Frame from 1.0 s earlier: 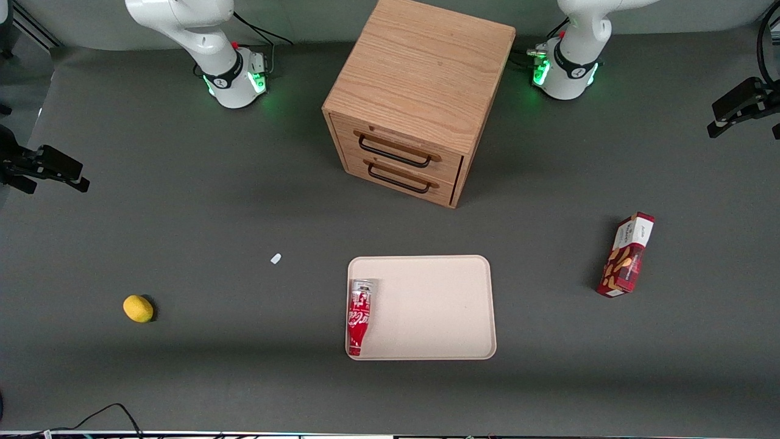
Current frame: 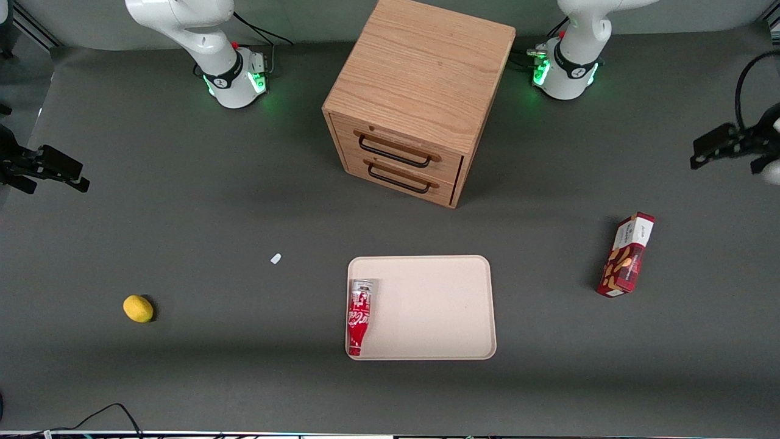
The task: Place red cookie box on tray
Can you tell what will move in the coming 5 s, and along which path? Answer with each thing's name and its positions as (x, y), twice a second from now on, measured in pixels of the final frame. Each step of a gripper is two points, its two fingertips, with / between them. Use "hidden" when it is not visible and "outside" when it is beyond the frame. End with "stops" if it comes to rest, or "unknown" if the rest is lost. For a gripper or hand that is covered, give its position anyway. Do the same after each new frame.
red cookie box: (625, 255) (625, 255) (625, 255) (625, 255) (628, 254) (641, 251) (653, 248) (632, 234) (554, 261) (500, 286) (488, 293)
gripper: (693, 164)/(750, 168) (655, 230)/(702, 242) (619, 244)/(657, 258) (610, 245)/(644, 261) (620, 250)/(637, 258) (626, 255)/(631, 257) (653, 251)/(658, 253) (633, 231)/(640, 232) (546, 255)/(552, 255) (492, 287)/(497, 287) (481, 294)/(486, 293)

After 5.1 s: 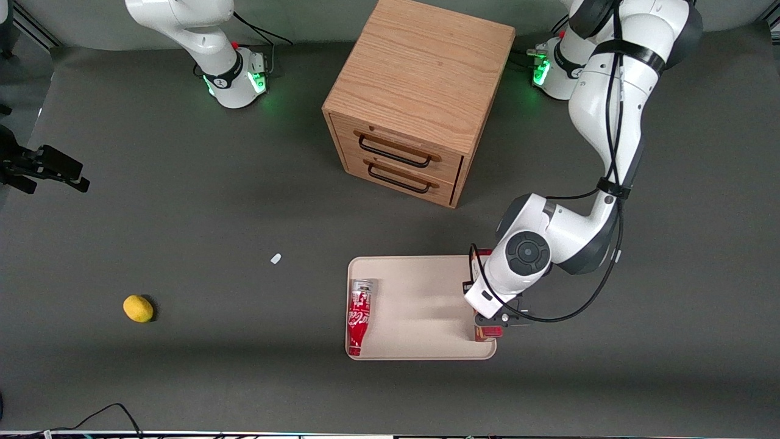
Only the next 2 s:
gripper: (482, 294)/(487, 294) (481, 299)/(488, 298) (469, 303)/(503, 303) (503, 308)/(543, 304) (600, 255)/(646, 250)

